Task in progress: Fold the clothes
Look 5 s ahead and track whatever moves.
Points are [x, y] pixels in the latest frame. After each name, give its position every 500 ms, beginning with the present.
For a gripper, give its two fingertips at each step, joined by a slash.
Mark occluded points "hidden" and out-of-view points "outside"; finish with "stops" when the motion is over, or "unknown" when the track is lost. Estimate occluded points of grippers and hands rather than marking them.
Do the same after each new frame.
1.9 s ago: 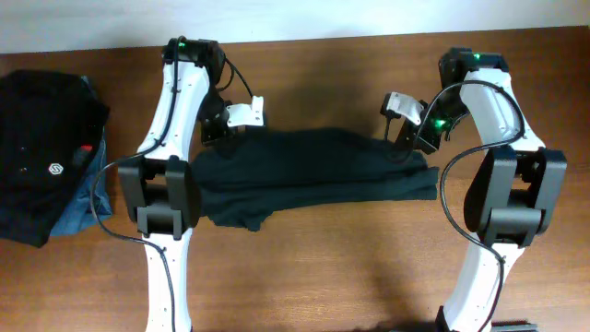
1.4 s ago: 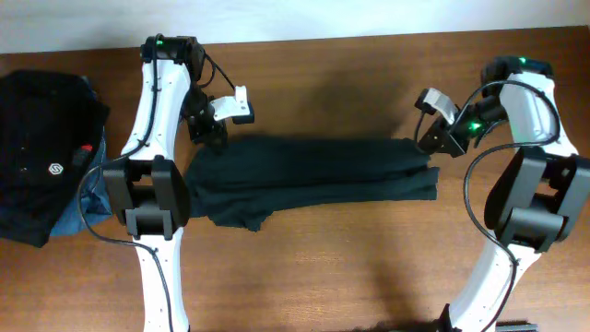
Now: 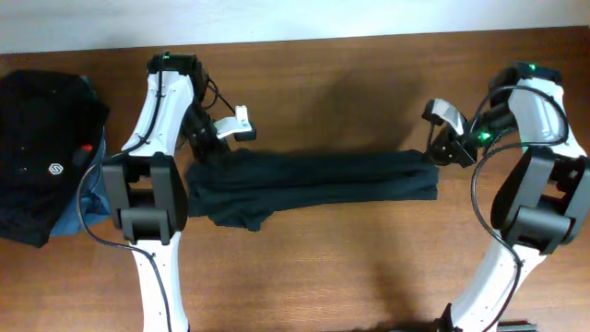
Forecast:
dark green shirt: [297, 183] [299, 184] [298, 187] [298, 187] [298, 187] [298, 187] [298, 187] [298, 187] [306, 187] [330, 183] [310, 184]
robot's left gripper: [229, 171]/[229, 171] [229, 170]/[230, 172] [225, 160]/[236, 183] [250, 151]/[260, 169] [172, 53]/[218, 62] [189, 74]/[233, 74] [188, 76]/[232, 76] [185, 74]/[229, 75] stops
robot's right gripper: [425, 160]/[425, 160] [433, 160]/[433, 159] [428, 172]/[436, 148] [416, 149]/[423, 147] [435, 121]/[473, 130] [445, 141]/[489, 157] [418, 172]/[450, 182] [419, 178]/[438, 183] [435, 180]/[438, 182] [459, 165]/[462, 167] [371, 161]/[374, 162]

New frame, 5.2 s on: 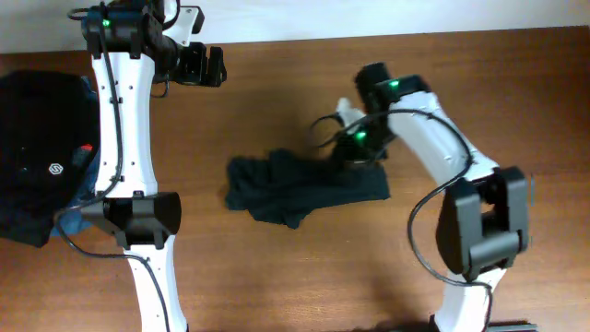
dark green shirt: [302, 184] [301, 184] [301, 184] [301, 184] [301, 184] [301, 184] [301, 184] [301, 184] [303, 184] [274, 189] [265, 180]
robot's left gripper: [183, 72]/[228, 73] [183, 72]/[228, 73] [199, 129]/[239, 124] [221, 150]/[263, 152] [190, 147]/[245, 148] [200, 184]/[242, 172] [221, 190]/[258, 182] [227, 191]/[261, 186] [245, 188]/[261, 185] [223, 197]/[223, 197] [217, 165]/[218, 165]
robot's right gripper: [338, 169]/[342, 169] [314, 173]/[348, 169] [370, 137]/[409, 143] [382, 129]/[422, 130] [387, 128]/[427, 127] [388, 133]/[428, 132] stops

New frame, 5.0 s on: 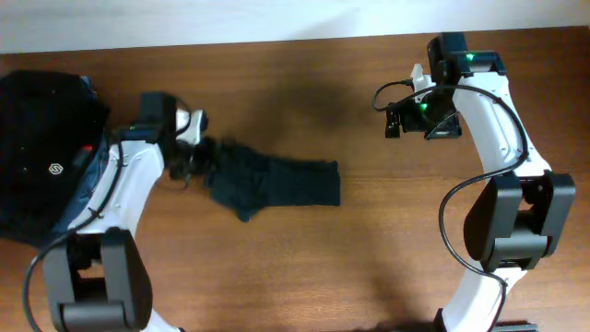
dark green shirt: [265, 180] [303, 181] [319, 186] [319, 187] [319, 187] [319, 187] [308, 186] [291, 185] [273, 184] stops
robot's left gripper: [217, 165]/[218, 165] [312, 159]/[313, 159] [318, 172]/[356, 192] [262, 131]/[303, 138] [211, 126]/[253, 124] [204, 126]/[247, 125] [179, 121]/[223, 118] [137, 134]/[179, 120] [160, 150]/[198, 135] [208, 169]/[241, 161] [229, 175]/[253, 167]
robot's right gripper: [388, 135]/[428, 135] [388, 135]/[428, 135] [388, 135]/[428, 135] [384, 137]/[422, 145] [368, 155]/[399, 176] [358, 169]/[387, 189] [304, 167]/[336, 180] [272, 166]/[304, 171] [303, 136]/[338, 144] [381, 127]/[418, 143] [385, 129]/[422, 145]

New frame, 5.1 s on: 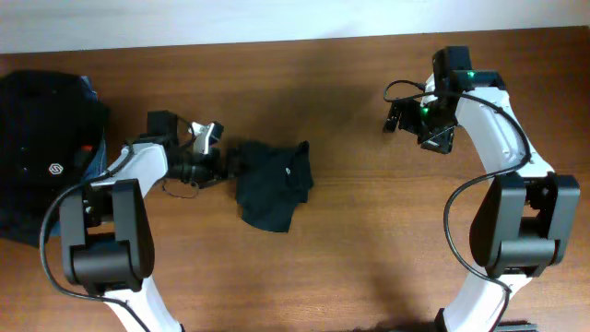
dark green shirt: [273, 184] [277, 171] [281, 158] [204, 105] [74, 95] [23, 74] [23, 138] [25, 140] [26, 141] [26, 149] [26, 149]
robot's left gripper: [231, 175]/[255, 166] [270, 172]/[286, 172] [280, 157]/[282, 156] [199, 81]/[201, 79] [40, 77]/[43, 74] outside outside outside outside outside outside

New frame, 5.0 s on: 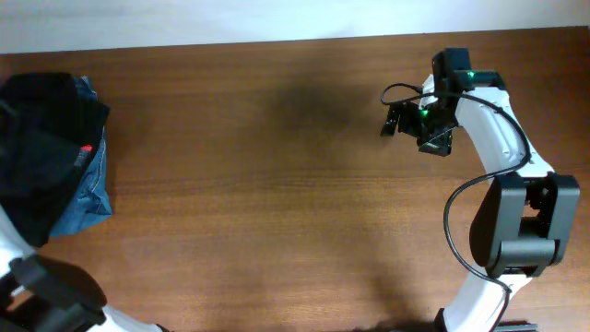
robot's left gripper: outside outside [30, 116]/[30, 116] [15, 121]/[37, 103] [8, 104]/[53, 70] [176, 71]/[228, 64] [207, 76]/[259, 75] stops
robot's right gripper: [383, 133]/[420, 148] [383, 132]/[420, 146] [383, 132]/[420, 146] [383, 132]/[420, 146] [389, 116]/[428, 124] [412, 59]/[461, 54] [421, 52]/[472, 46] [448, 54]/[510, 45] [429, 150]/[492, 127] [409, 198]/[462, 183] [408, 204]/[457, 193]

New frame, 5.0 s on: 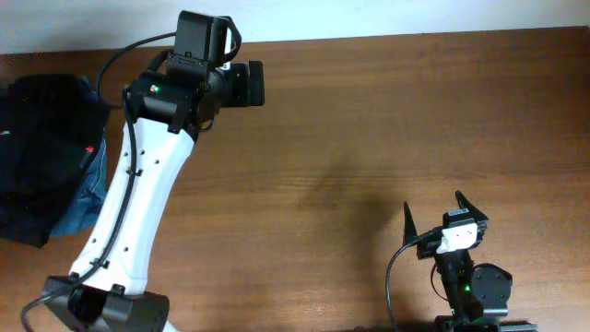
robot's left gripper: [206, 77]/[259, 76] [206, 77]/[259, 76] [200, 86]/[253, 85] [159, 69]/[222, 64] [138, 127]/[193, 115] [141, 195]/[191, 186] [130, 212]/[178, 202] [133, 220]/[180, 209] stops

